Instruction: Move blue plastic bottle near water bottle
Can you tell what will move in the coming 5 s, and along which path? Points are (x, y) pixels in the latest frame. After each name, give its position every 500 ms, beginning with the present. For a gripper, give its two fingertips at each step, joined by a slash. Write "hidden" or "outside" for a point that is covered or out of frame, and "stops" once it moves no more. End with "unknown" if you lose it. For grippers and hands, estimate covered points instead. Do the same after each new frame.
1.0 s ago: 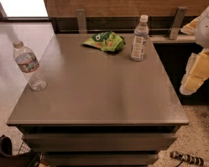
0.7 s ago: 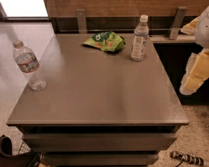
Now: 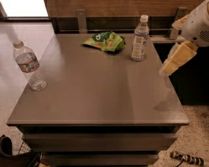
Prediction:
robot gripper: (162, 73)/(173, 25) (158, 68)/(174, 26) (154, 63)/(175, 27) (150, 58)/(175, 27) (146, 56)/(172, 26) (138, 50)/(162, 25) (130, 44)/(151, 24) (127, 44)/(143, 28) (126, 40)/(137, 31) (126, 39)/(134, 33) (126, 38)/(133, 33)

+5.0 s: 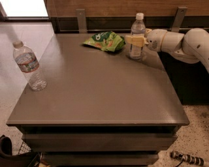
plastic bottle with blue and white label: (137, 38) (137, 32) (135, 27) (117, 38) (96, 46) (75, 53) (66, 58) (66, 61) (71, 63) (68, 64) (67, 64)
robot gripper: (126, 38)/(133, 33) (125, 33)/(132, 27) (121, 28)/(129, 22) (103, 41)/(111, 33) (82, 51)/(90, 41) (60, 58)/(68, 46) (52, 63)/(60, 50) (53, 66)/(60, 53) (57, 68)/(64, 55) (56, 69)/(62, 56) (54, 70)/(60, 56)

